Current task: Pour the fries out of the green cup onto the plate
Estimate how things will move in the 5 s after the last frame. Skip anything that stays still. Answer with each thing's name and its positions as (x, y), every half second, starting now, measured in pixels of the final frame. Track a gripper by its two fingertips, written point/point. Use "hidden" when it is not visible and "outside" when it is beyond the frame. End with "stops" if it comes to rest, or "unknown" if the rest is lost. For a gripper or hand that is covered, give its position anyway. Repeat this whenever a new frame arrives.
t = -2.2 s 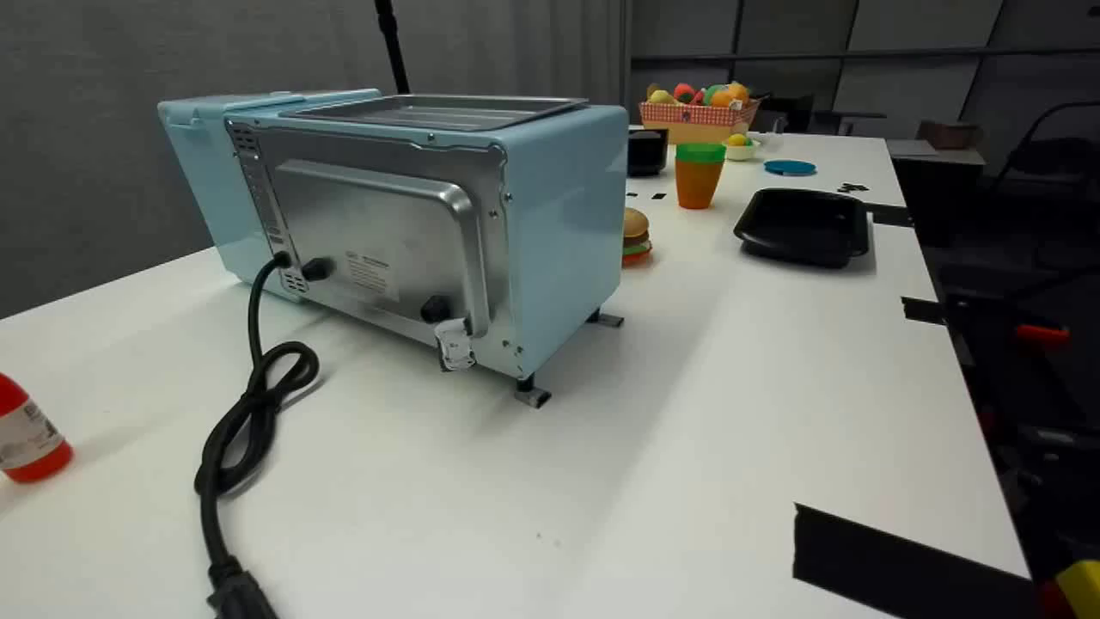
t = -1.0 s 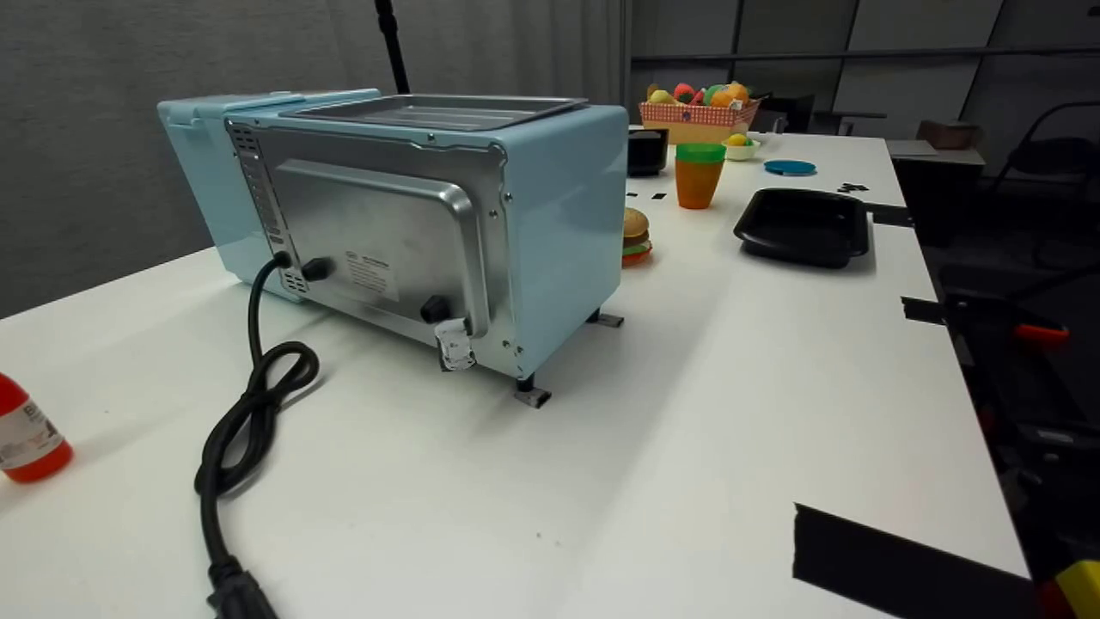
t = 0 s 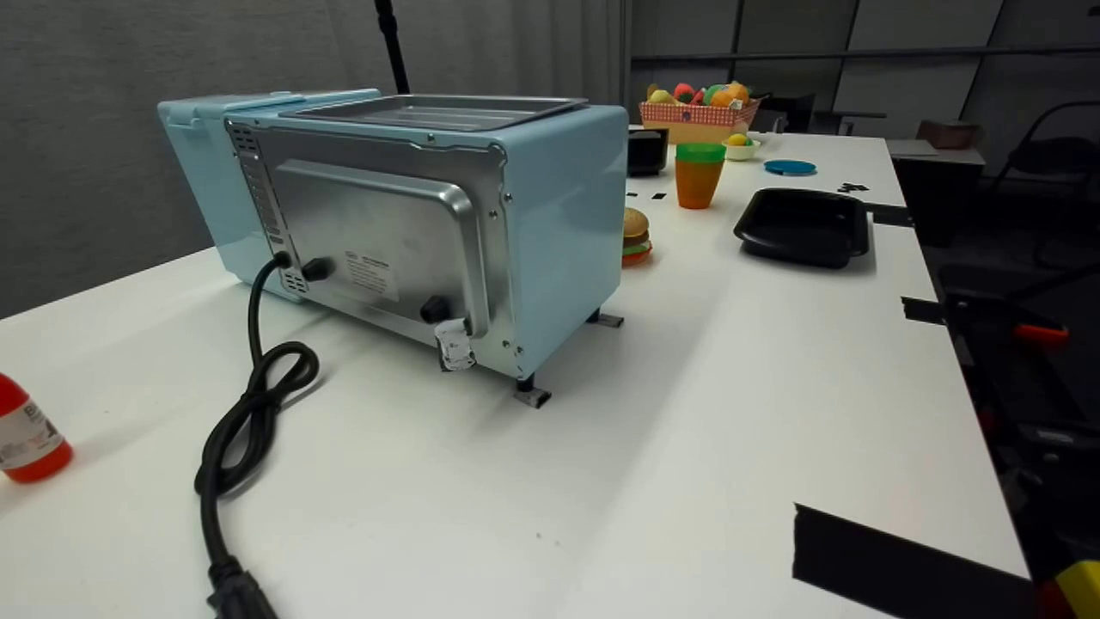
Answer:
gripper: outside outside (826, 23)/(803, 20) (787, 44)/(759, 49) (776, 45)/(747, 51) (774, 50)/(746, 56) (767, 64)/(742, 72) (753, 87)/(733, 98) (741, 115)/(726, 127) (736, 119)/(721, 132) (730, 127)/(722, 141)

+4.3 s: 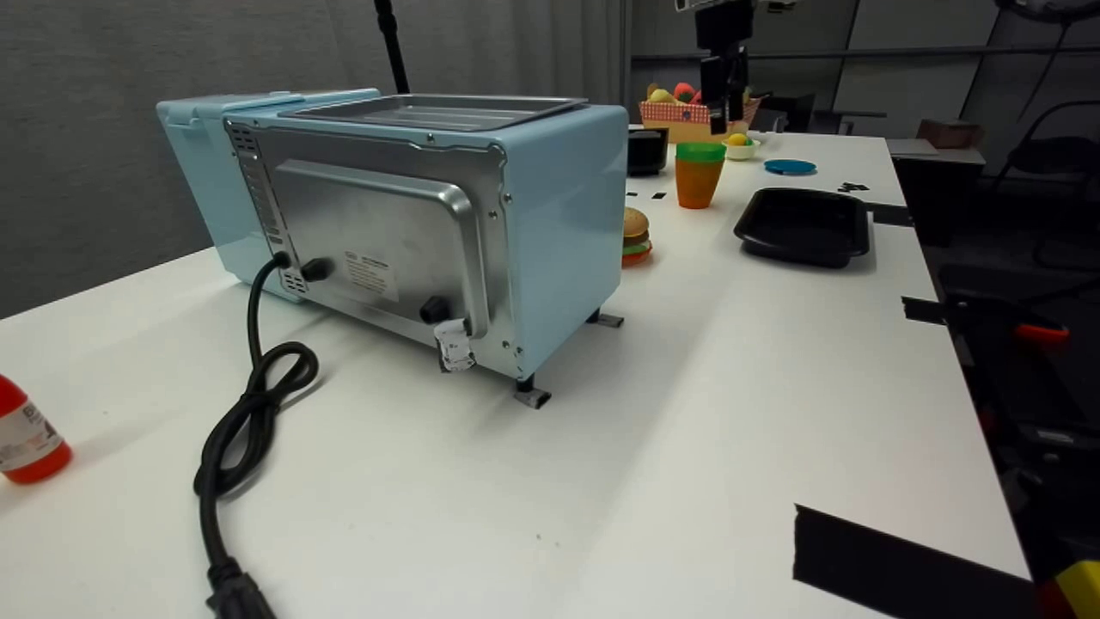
green cup: (699, 167) (699, 167) (699, 167) (699, 167) (699, 167) (699, 167) (699, 167) (697, 166) (685, 160) (649, 141) (609, 122)
orange cup: (698, 182) (698, 182) (698, 182) (698, 182) (698, 182) (698, 182) (698, 182) (695, 181) (683, 175) (646, 157) (624, 148)
gripper: (736, 119)/(722, 132) (732, 125)/(721, 138) (731, 128)/(726, 143) (735, 140)/(733, 155) (734, 149)/(733, 165) (720, 151)/(719, 167) (707, 156)/(707, 172) (703, 156)/(702, 170) (693, 151)/(693, 165) (654, 131)/(652, 145) (612, 112)/(609, 124)

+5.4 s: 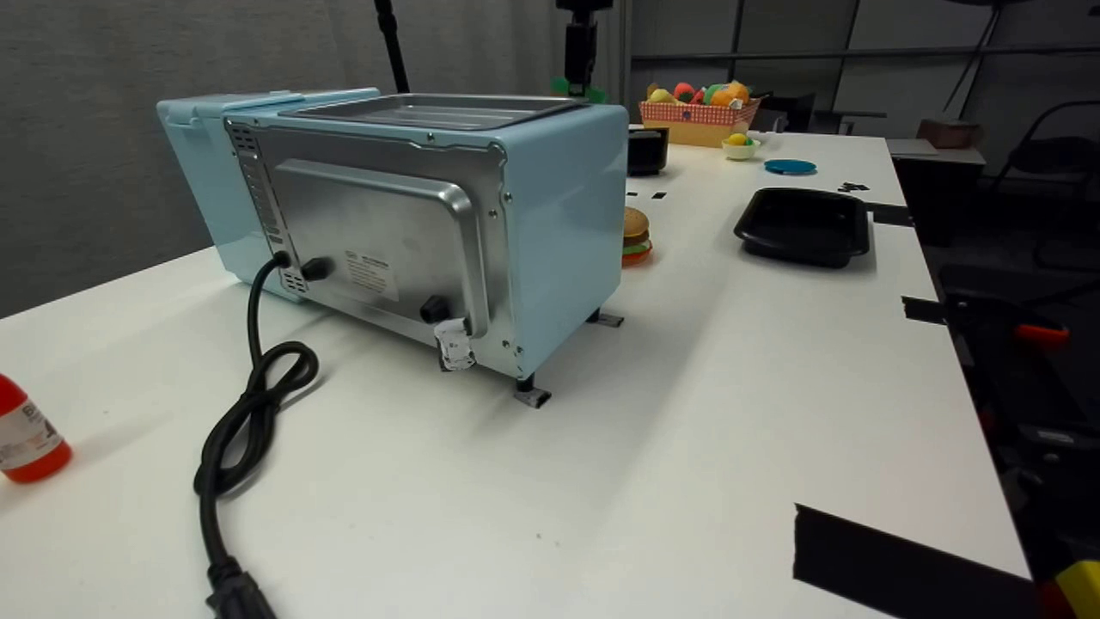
green cup: (576, 101) (545, 97) (526, 107) (519, 92) (512, 77) (506, 63) (521, 56) (530, 61) (532, 59) (528, 41) (526, 29)
orange cup: hidden (541, 110) hidden hidden hidden (492, 72) (505, 65) (513, 68) (514, 65) (509, 47) (507, 34)
yellow toy fries: hidden hidden hidden hidden hidden (534, 86) (551, 84) (560, 89) hidden (560, 84) hidden
gripper: (583, 102)/(578, 112) (555, 96)/(546, 108) (536, 109)/(525, 127) (526, 108)/(509, 127) (522, 93)/(502, 114) (522, 63)/(500, 86) (536, 51)/(514, 78) (545, 65)/(524, 94) (543, 60)/(519, 89) (540, 44)/(513, 72) (538, 28)/(510, 55)

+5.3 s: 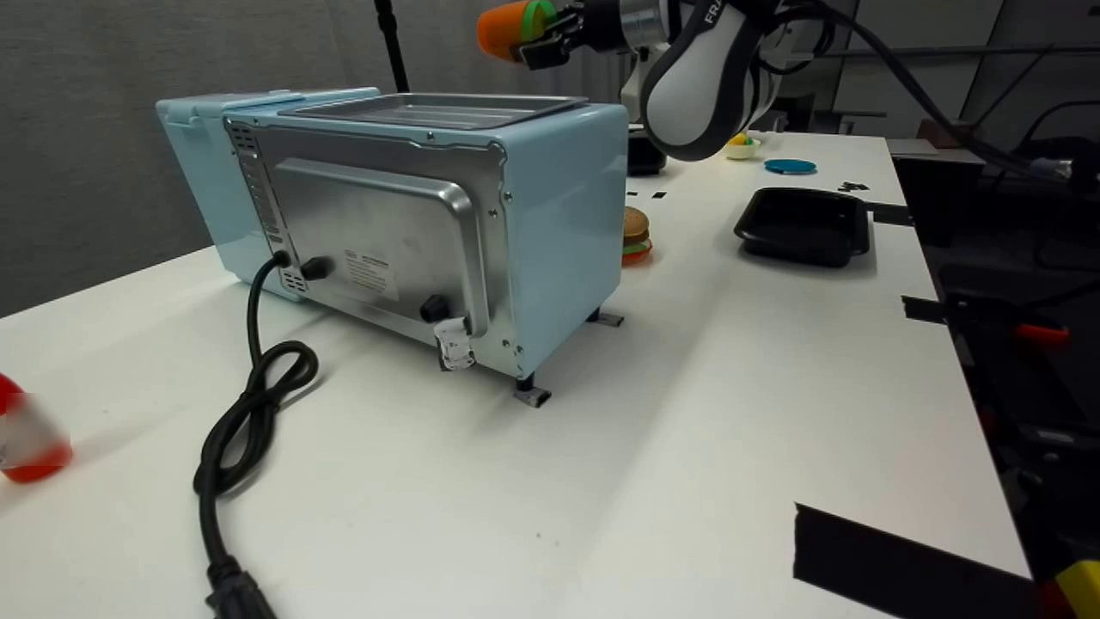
green cup: (526, 26) (525, 25) (523, 22) (524, 21) (530, 20) (553, 23) (607, 77) (645, 138) (664, 160) stops
orange cup: (507, 31) (506, 30) (504, 28) (505, 26) (509, 25) (537, 29) (596, 90) (638, 154) (658, 177) (665, 187) (662, 187)
gripper: (539, 26)/(511, 54) (539, 26)/(511, 54) (537, 23)/(509, 51) (535, 20)/(506, 47) (537, 19)/(508, 44) (562, 12)/(534, 31) (620, 72)/(597, 90) (656, 130)/(636, 147) (680, 155)/(658, 170) (684, 161)/(659, 177) (673, 151)/(645, 168)

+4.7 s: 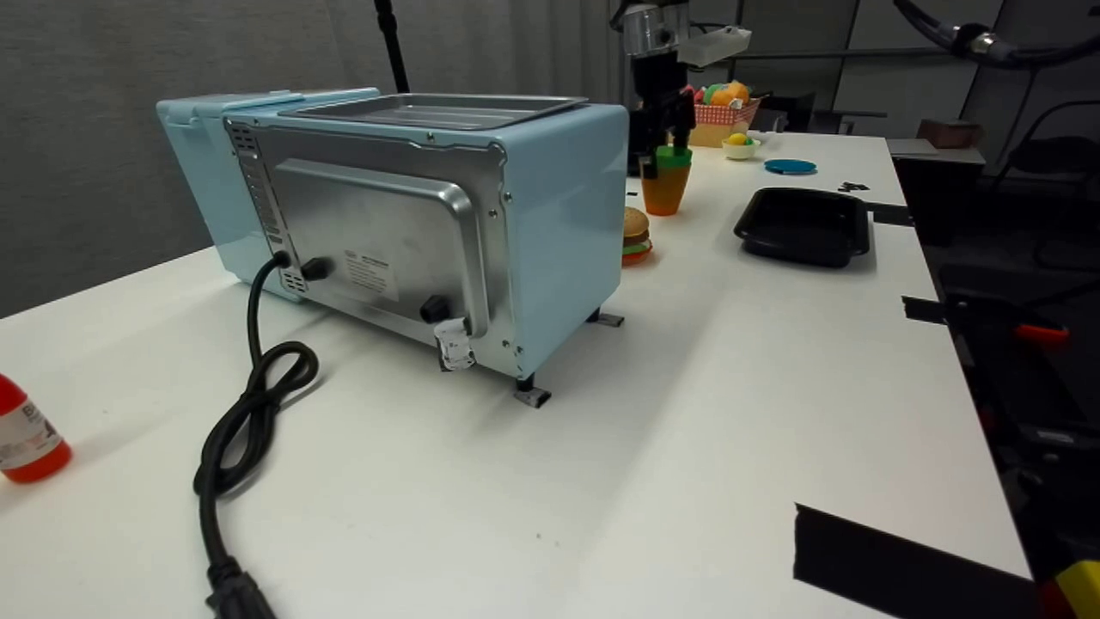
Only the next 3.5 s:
gripper: (681, 161)/(654, 178) (669, 139)/(641, 155) (635, 83)/(605, 95) (591, 56)/(560, 61) stops

